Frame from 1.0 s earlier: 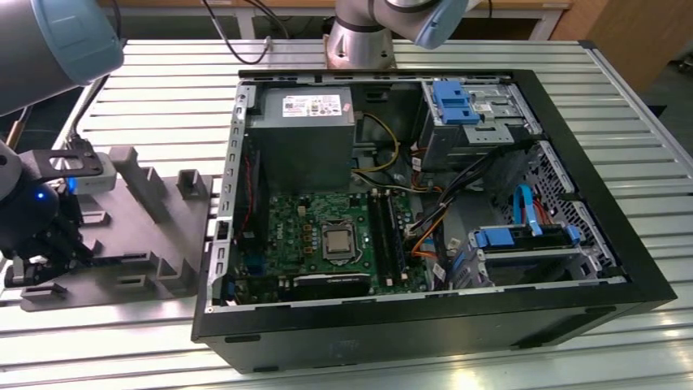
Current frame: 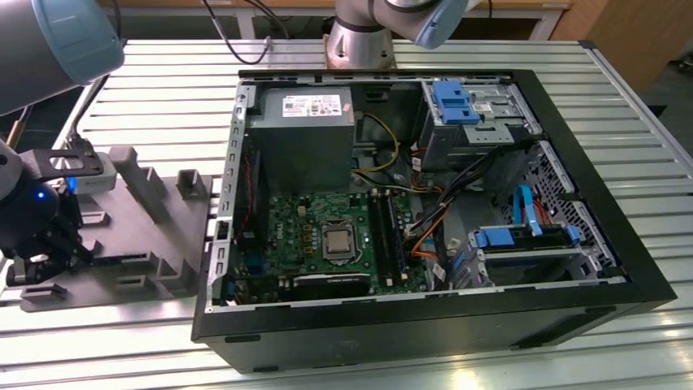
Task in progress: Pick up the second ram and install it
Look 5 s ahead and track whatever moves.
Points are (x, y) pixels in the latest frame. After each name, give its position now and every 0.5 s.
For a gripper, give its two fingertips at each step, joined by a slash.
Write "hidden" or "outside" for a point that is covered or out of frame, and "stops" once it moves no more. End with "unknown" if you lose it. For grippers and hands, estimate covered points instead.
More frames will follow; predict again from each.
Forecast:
dark RAM stick: (93, 262) (93, 262) (93, 262) (91, 260) (89, 259) (87, 258) (86, 257) (85, 255) (83, 254) stops
gripper: (86, 266)/(86, 268) (86, 266)/(86, 268) (86, 266)/(86, 267) (85, 265)/(85, 266) (84, 264)/(83, 265) (82, 263)/(82, 264) (81, 262)/(80, 263) (79, 261)/(79, 262) (78, 259)/(77, 261) stops

